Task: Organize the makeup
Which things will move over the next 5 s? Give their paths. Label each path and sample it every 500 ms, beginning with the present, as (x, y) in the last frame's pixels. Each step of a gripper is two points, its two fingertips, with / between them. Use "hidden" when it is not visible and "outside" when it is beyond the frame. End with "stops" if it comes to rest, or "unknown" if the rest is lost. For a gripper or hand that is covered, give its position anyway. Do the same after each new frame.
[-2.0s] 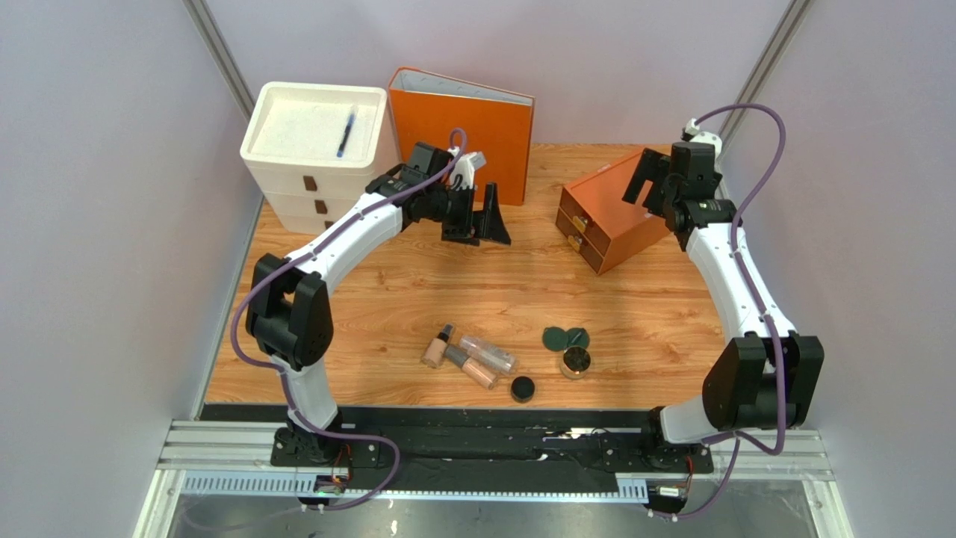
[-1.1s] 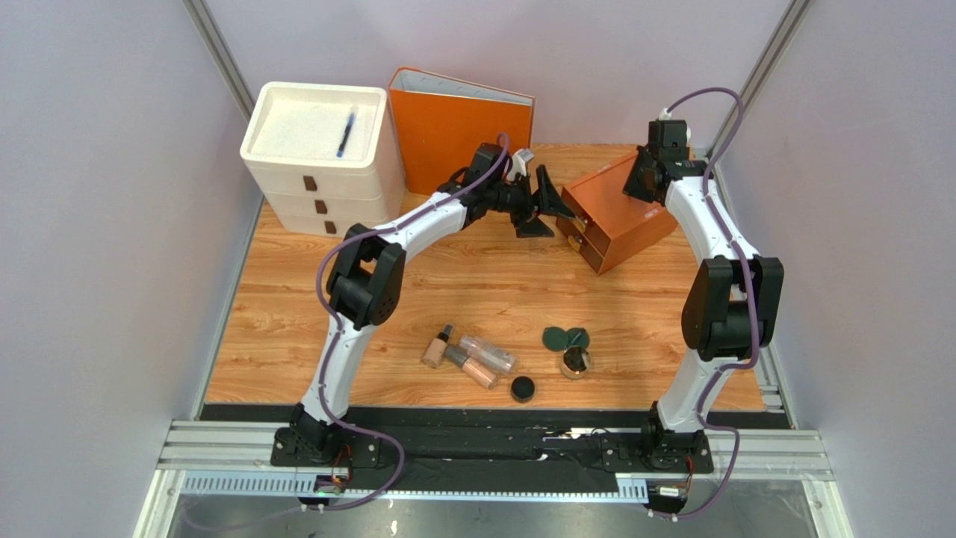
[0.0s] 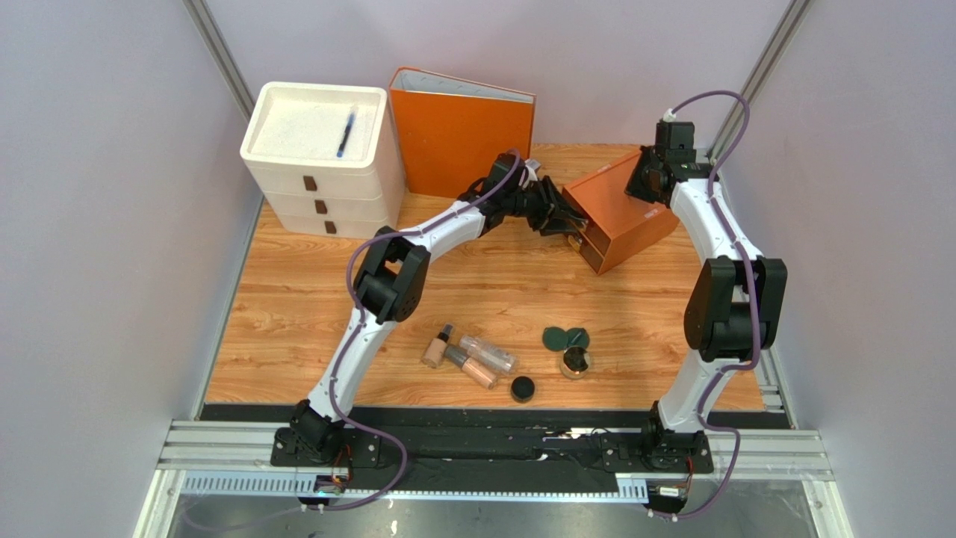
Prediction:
upper clear drawer: (596, 217) (595, 217) (586, 223) (567, 231) stops
beige foundation bottle with black cap: (436, 347) (436, 347) (436, 347) (436, 347) (436, 347) (436, 347) (436, 347) (431, 345) (453, 303) (492, 238) (553, 217)
left gripper: (578, 229)/(584, 220) (580, 228)/(585, 223) (564, 234)/(568, 231) (534, 249)/(545, 243) (469, 252)/(507, 251) (407, 317)/(449, 321) (410, 333)/(445, 339) (416, 345)/(443, 348) (441, 305)/(466, 308) (481, 243)/(505, 244) (543, 218)/(566, 215)

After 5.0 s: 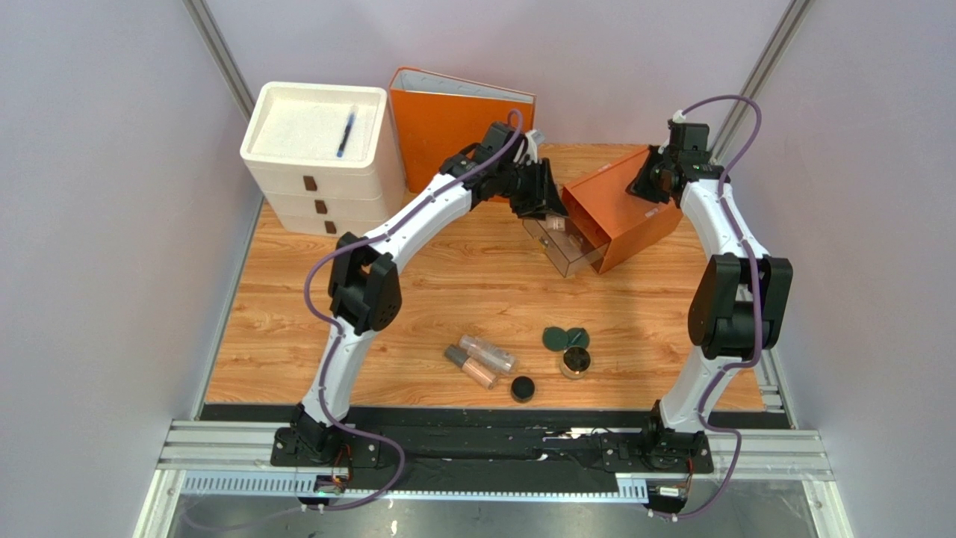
beige foundation bottle with black cap: (551, 215) (577, 240) (569, 239) (569, 239) (569, 239) (567, 238) (562, 235) (563, 232) (559, 235) stops
left gripper: (542, 218)/(565, 215) (555, 218)/(585, 211) (518, 237)/(546, 235) (538, 219)/(565, 226) (551, 232)/(575, 240) (559, 232)/(576, 237) (550, 219)/(572, 218) (540, 209)/(574, 205) (492, 210)/(524, 208) (443, 344)/(462, 343) (440, 368)/(468, 367)

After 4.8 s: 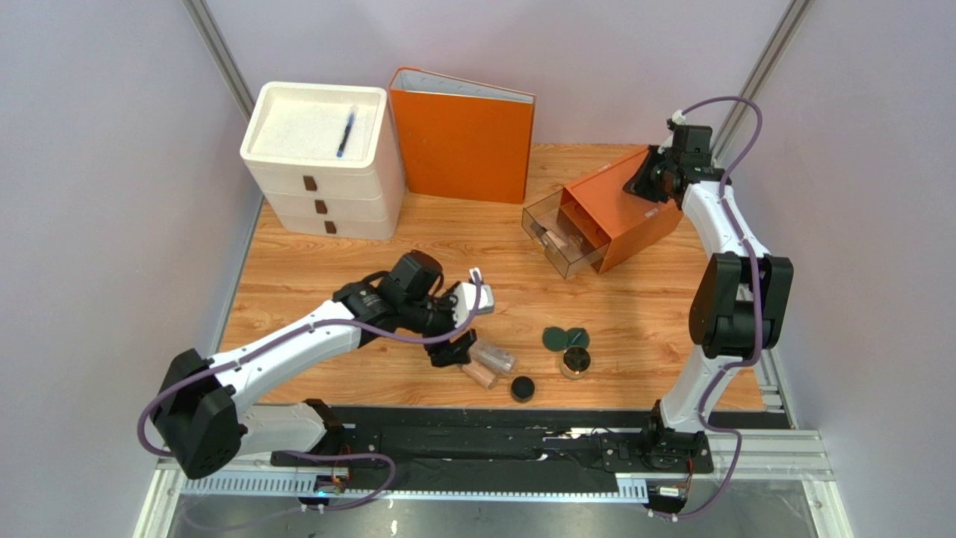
peach tube with grey cap: (471, 366) hidden hidden hidden hidden hidden (486, 348) hidden (554, 218) (563, 215) (572, 220)
clear plastic bottle: (488, 353) (488, 353) hidden hidden hidden hidden hidden (517, 320) stops
left gripper: (438, 365)/(468, 362) (444, 375)/(470, 377) (451, 374)/(476, 378) (462, 363)/(489, 366) (473, 359)/(498, 363) (480, 358)/(502, 363) (484, 355)/(501, 361) (477, 336)/(493, 340) (520, 261)/(540, 256) (558, 206)/(577, 196) (561, 200)/(582, 187)

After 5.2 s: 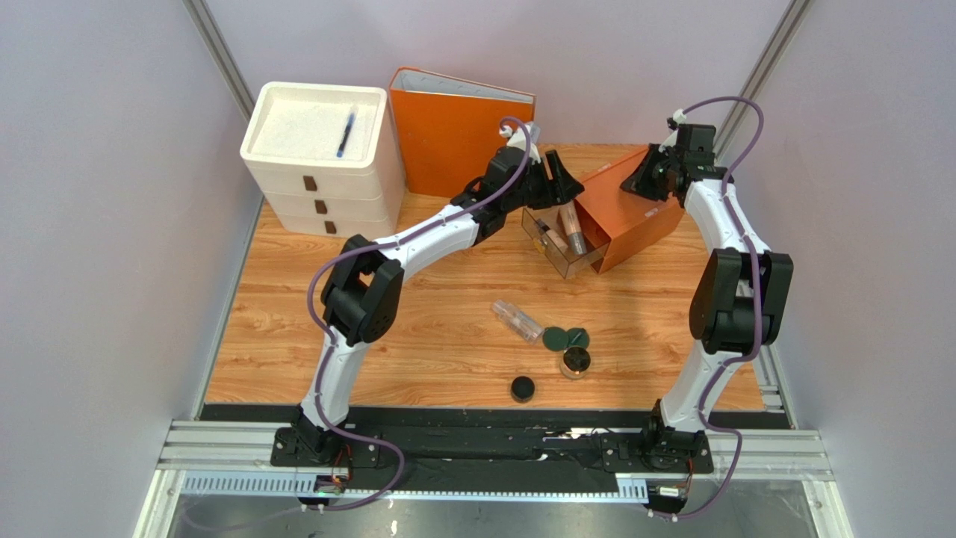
clear plastic bottle: (517, 320) (517, 320) (517, 320) (516, 323) (530, 299) (556, 255) (570, 211) (574, 222) (579, 230) stops
left gripper: (557, 205)/(583, 188) (531, 236)/(551, 224) (495, 317)/(526, 315) (501, 333)/(525, 331) (518, 307)/(539, 308) (547, 261)/(567, 254) (565, 206)/(583, 196) (556, 214)/(586, 198) (551, 214)/(577, 199) (540, 230)/(545, 225) (553, 249)/(559, 246)

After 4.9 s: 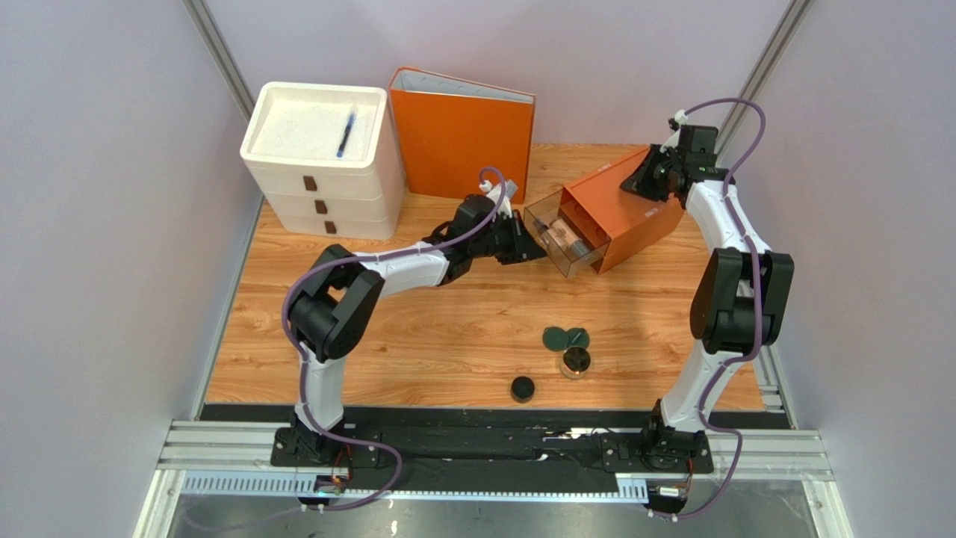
upper clear drawer: (565, 232) (596, 217) stops
lower clear drawer: (593, 235) (593, 235) (593, 235) (593, 235) (593, 235) (592, 235) (583, 241) (564, 251) (556, 254) stops
left gripper: (539, 257)/(545, 254) (587, 229)/(592, 225) (555, 248)/(584, 240) (556, 248)/(580, 236) (564, 247)/(580, 237) (572, 247)/(580, 241) (559, 256)/(565, 252) (523, 270)/(543, 268) (516, 311)/(536, 312) (506, 359)/(524, 366) (511, 393)/(527, 409)

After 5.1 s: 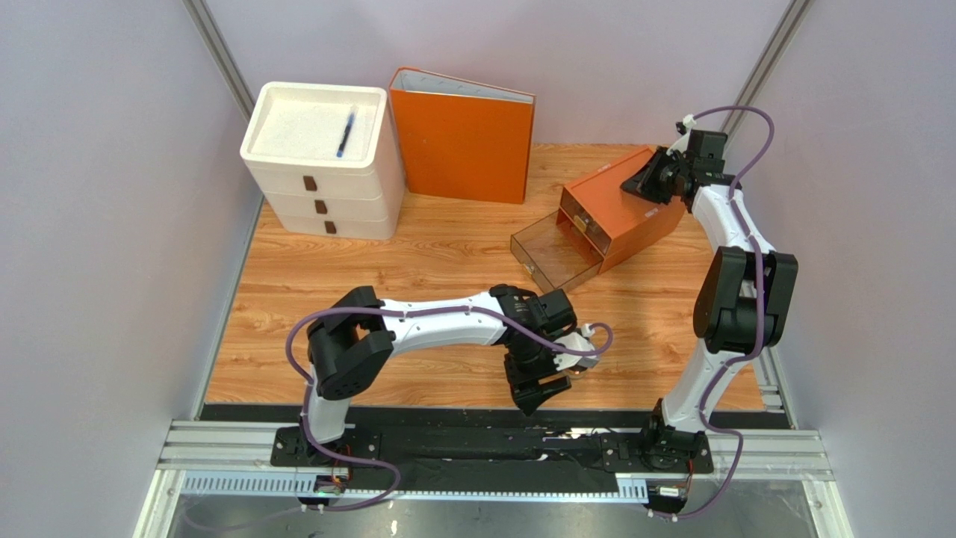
small black round jar: (523, 389) (523, 389) (523, 389) hidden hidden (541, 247) (545, 250) (547, 251) (547, 251) (547, 251) hidden
left gripper: (512, 396)/(529, 414) (512, 389)/(523, 404) (514, 387)/(524, 399) (526, 316)/(536, 327) (534, 242)/(549, 254) (530, 250)/(550, 263) (536, 323)/(565, 329) (549, 365)/(580, 367) (558, 375)/(586, 379) (555, 366)/(586, 370) (564, 309)/(593, 314)

